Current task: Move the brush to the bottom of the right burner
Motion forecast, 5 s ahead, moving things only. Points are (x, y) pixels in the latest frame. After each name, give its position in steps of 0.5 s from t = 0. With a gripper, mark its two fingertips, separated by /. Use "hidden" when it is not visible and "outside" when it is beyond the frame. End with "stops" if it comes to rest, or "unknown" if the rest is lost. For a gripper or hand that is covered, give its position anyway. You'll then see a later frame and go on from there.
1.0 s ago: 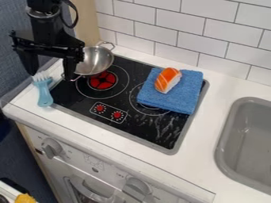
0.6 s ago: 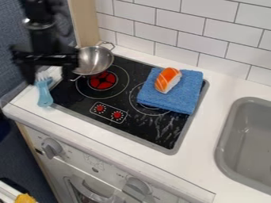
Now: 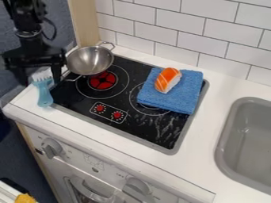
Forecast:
light blue scrub brush: (43, 88) (43, 88) (43, 88) (41, 88) (33, 83) (40, 58) (70, 52) (99, 76) (123, 107) (139, 125) (149, 133)
black robot gripper: (25, 85)/(57, 83) (22, 91)/(54, 89) (23, 97)/(53, 94) (32, 96)/(51, 92) (27, 92)/(41, 90) (33, 70)/(47, 69) (63, 63)/(76, 63) (92, 85)/(106, 85) (117, 113)/(131, 113) (138, 131)/(150, 125) (152, 140)/(162, 130)

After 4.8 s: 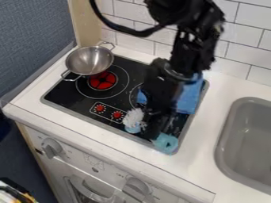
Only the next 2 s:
light blue scrub brush: (149, 132) (149, 134) (144, 136) (142, 137) (142, 138)
black robot gripper: (151, 139)/(161, 129) (153, 142)/(164, 132) (142, 136)/(162, 119) (109, 103)/(139, 94) (90, 83)/(126, 79)

